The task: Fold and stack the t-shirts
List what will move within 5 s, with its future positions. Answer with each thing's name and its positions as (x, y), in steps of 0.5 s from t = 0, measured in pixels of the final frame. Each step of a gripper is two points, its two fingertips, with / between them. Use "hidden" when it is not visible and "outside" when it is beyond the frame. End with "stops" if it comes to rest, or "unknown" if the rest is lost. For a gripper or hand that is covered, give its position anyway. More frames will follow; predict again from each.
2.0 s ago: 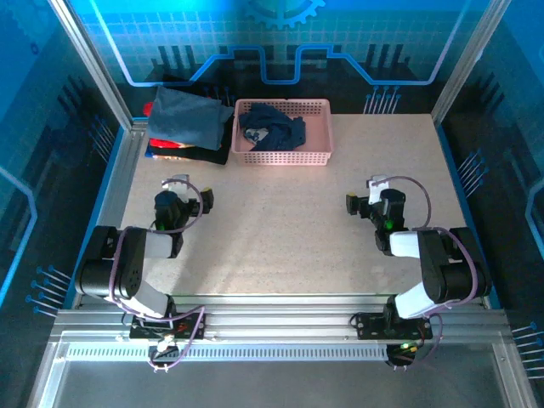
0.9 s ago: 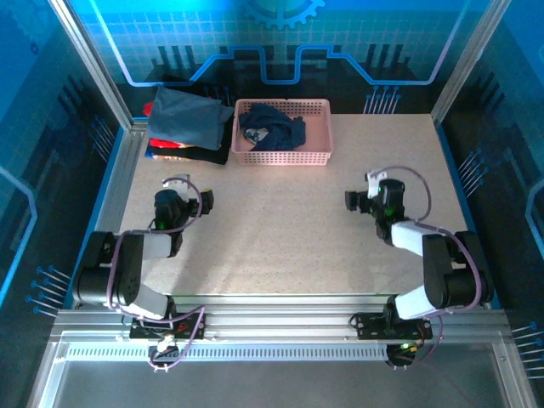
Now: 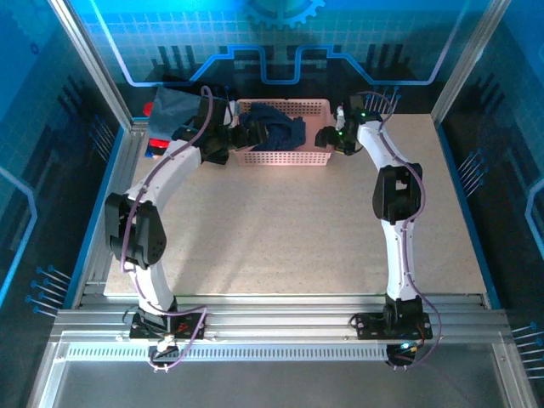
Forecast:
pink plastic basket: (282, 132) (282, 133) (279, 166) (280, 169) (326, 155) (379, 157) (424, 158) (427, 152) stops
navy Mickey Mouse t-shirt: (272, 128) (273, 130) (269, 167) (272, 170) (283, 123) (288, 159) (304, 178) stops
robot's left gripper: (238, 143)/(263, 135) (247, 139)/(269, 130) (263, 154)/(286, 149) (272, 178)/(272, 178) (279, 109)/(281, 108) (281, 117)/(282, 117) (284, 160)/(306, 151) (245, 189)/(266, 177) (258, 187)/(272, 175) (274, 184)/(286, 176) (277, 188)/(282, 185)
robot's right gripper: (318, 145)/(335, 150) (324, 153)/(328, 154) (327, 186)/(330, 187) (326, 193)/(329, 194) (357, 187)/(359, 189) (394, 195)/(396, 197) (406, 199)/(407, 202) (398, 180)/(401, 204) (331, 183)/(353, 196) (302, 217)/(317, 221) (304, 213)/(315, 218)

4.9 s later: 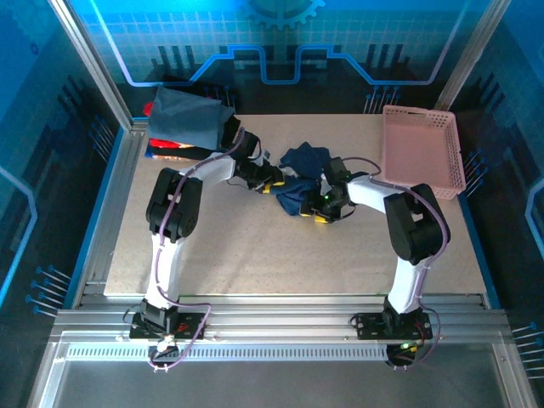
navy Mickey Mouse t-shirt: (304, 178) (304, 176) (304, 176) (303, 169) (302, 156) (307, 119) (303, 99) (288, 94) (306, 156) (312, 182) (313, 184)
robot's left gripper: (276, 188)/(283, 184) (279, 186)/(279, 186) (280, 185)/(280, 185) (270, 165)/(271, 165) (248, 125)/(248, 125) (231, 61)/(231, 61) (206, 27)/(206, 26) (186, 5)/(186, 4) (285, 149)/(285, 149) (316, 228)/(316, 228) (282, 218)/(299, 208)
robot's right gripper: (303, 213)/(315, 218) (302, 204)/(312, 208) (302, 204)/(311, 208) (317, 198)/(317, 199) (350, 143)/(351, 144) (361, 76)/(362, 76) (367, 45)/(368, 46) (346, 30)/(346, 31) (378, 126)/(378, 127) (361, 171)/(368, 174) (347, 181)/(367, 186)

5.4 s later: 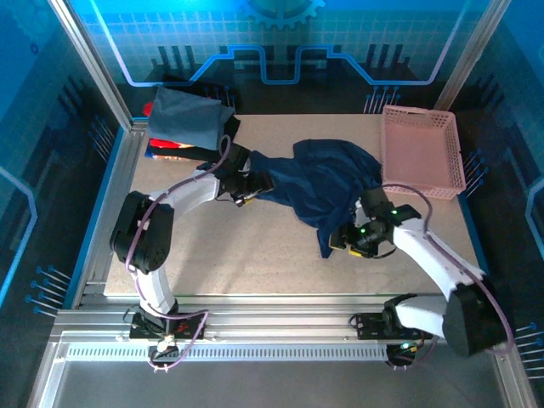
robot's left gripper: (253, 198)/(270, 188) (237, 195)/(252, 184) (234, 204)/(249, 194) (234, 208)/(249, 198) (237, 201)/(250, 190) (227, 198)/(240, 186) (233, 199)/(244, 188) (243, 190)/(245, 188) (225, 177)/(225, 177) (209, 211)/(225, 205) (210, 218)/(223, 208)
robot's right gripper: (333, 244)/(349, 250) (331, 223)/(333, 224) (312, 193)/(313, 194) (292, 198)/(309, 199) (317, 227)/(329, 234) (309, 220)/(315, 224) (330, 209)/(330, 210) (353, 209)/(353, 210) (401, 192)/(401, 192) (397, 214)/(397, 214) (396, 214)/(397, 215)

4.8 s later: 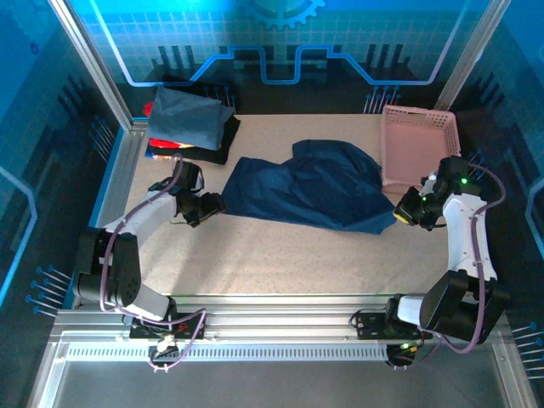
navy Mickey Mouse t-shirt: (313, 189) (313, 189) (309, 178) (304, 167) (305, 153) (302, 158) (299, 141) (298, 162) (297, 183) (296, 200) (296, 203)
robot's left gripper: (207, 218)/(222, 209) (214, 214)/(225, 204) (219, 210)/(220, 209) (200, 137)/(200, 137) (165, 108)/(166, 108) (158, 64)/(158, 64) (194, 23)/(194, 22) (169, 1)/(169, 1) (195, 144)/(196, 144) (173, 254)/(187, 237) (181, 252)/(194, 233)
robot's right gripper: (396, 215)/(397, 215) (395, 214)/(396, 215) (393, 211)/(394, 212) (403, 153)/(403, 153) (450, 94)/(450, 95) (467, 60)/(467, 61) (415, 27)/(415, 28) outside (389, 160)/(389, 160) (374, 238)/(384, 254) (379, 245)/(392, 260)

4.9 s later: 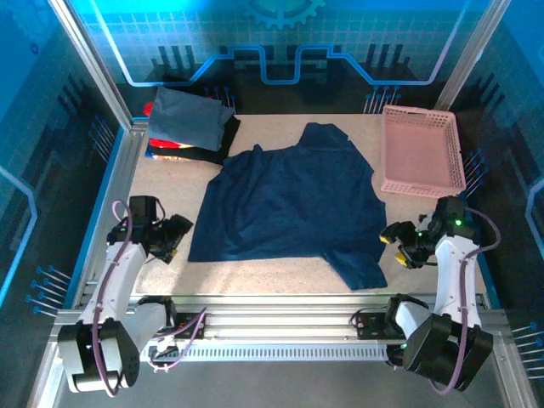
navy Mickey Mouse t-shirt: (296, 203) (296, 203) (296, 203) (292, 203) (291, 203) (290, 202) (292, 192) stops
robot's left gripper: (176, 249)/(189, 229) (199, 255)/(207, 243) (203, 247)/(203, 247) (195, 245)/(195, 245) (195, 244)/(195, 244) (190, 238)/(190, 238) (189, 237)/(189, 237) (190, 233)/(190, 232) stops
robot's right gripper: (383, 238)/(395, 254) (370, 272)/(384, 284) (360, 263)/(368, 269) (346, 230)/(359, 238) (368, 249)/(376, 254) (374, 251)/(374, 252) (379, 212)/(379, 213) (368, 206)/(383, 212) (364, 266)/(374, 273) (362, 255)/(372, 262) (369, 258)/(369, 258)

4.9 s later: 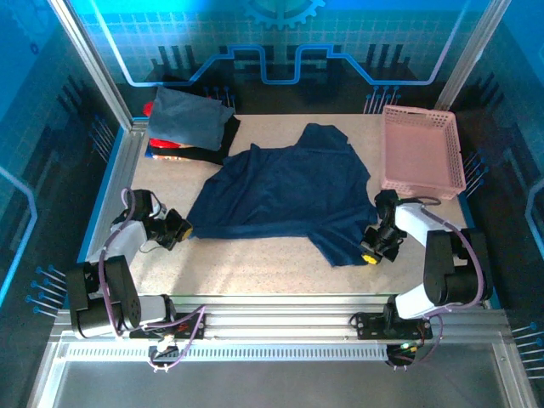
navy Mickey Mouse t-shirt: (290, 192) (291, 195) (290, 200) (287, 206) (286, 205) (285, 203) (283, 201) stops
robot's left gripper: (190, 229)/(190, 229) (188, 237)/(188, 237) (185, 242)/(185, 242) (179, 248)/(179, 248) (181, 239)/(181, 239) (184, 227)/(184, 227) (189, 221)/(189, 221) (185, 213)/(196, 205) (187, 223)/(201, 209) (204, 234)/(213, 223) (200, 233)/(209, 224)
robot's right gripper: (368, 259)/(369, 260) (387, 247)/(387, 247) (400, 244)/(400, 244) (399, 243)/(400, 244) (392, 220)/(393, 220) (388, 208)/(389, 208) (384, 202)/(385, 202) (367, 181)/(367, 181) (350, 179)/(367, 183) (359, 242)/(374, 249) (377, 235)/(380, 236)

